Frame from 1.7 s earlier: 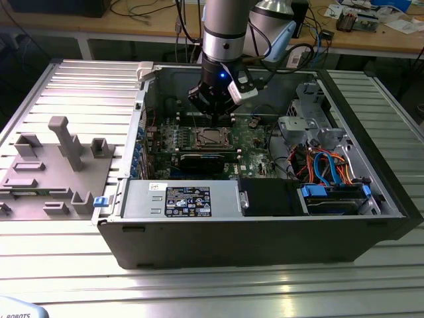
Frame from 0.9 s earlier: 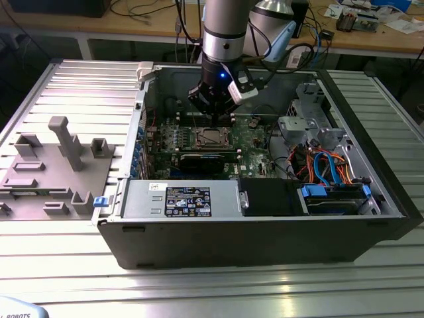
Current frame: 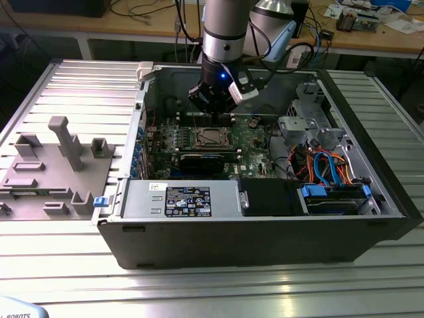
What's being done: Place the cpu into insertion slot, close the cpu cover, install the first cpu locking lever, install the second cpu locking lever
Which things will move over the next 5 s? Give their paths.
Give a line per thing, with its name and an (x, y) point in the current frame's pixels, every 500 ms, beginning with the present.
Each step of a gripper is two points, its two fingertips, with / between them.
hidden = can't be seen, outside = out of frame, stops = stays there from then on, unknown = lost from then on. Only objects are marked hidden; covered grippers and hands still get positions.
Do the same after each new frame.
gripper: (214, 123)/(214, 123) (214, 123)/(214, 123) (214, 123)/(214, 123) (214, 122)/(213, 122) (213, 122)/(213, 122) (213, 121)/(212, 121) (212, 121)/(212, 121) (211, 120)/(211, 120) (209, 120)/(208, 120) (206, 120)/(205, 120) (203, 120)/(203, 120)

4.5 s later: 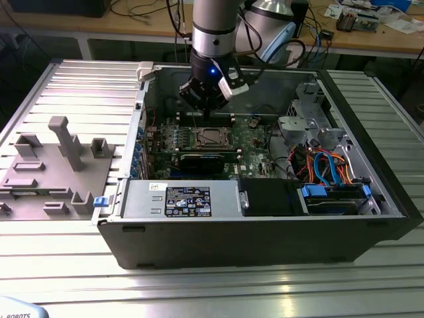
gripper: (206, 120)/(205, 120) (203, 120)/(203, 120) (201, 120)/(201, 120) (199, 120)/(199, 120) (198, 120)/(197, 120) (196, 119)/(196, 119) (195, 119)/(194, 119) (193, 119)/(193, 119) stops

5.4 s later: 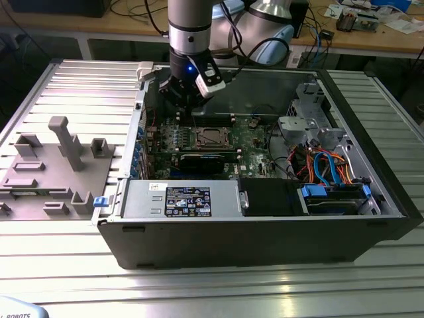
thin metal cpu locking lever: (193, 117) (193, 117) (193, 117) (194, 117) (195, 117) (196, 117) (196, 117) (199, 118) (205, 120) (209, 121) (209, 121)
gripper: (188, 118)/(188, 118) (187, 116)/(186, 116) (186, 112)/(186, 112) (186, 111)/(186, 111) (190, 109)/(189, 109) (191, 109)/(191, 109) (193, 109)/(193, 109) (194, 109)/(194, 109) (197, 109)/(197, 109) stops

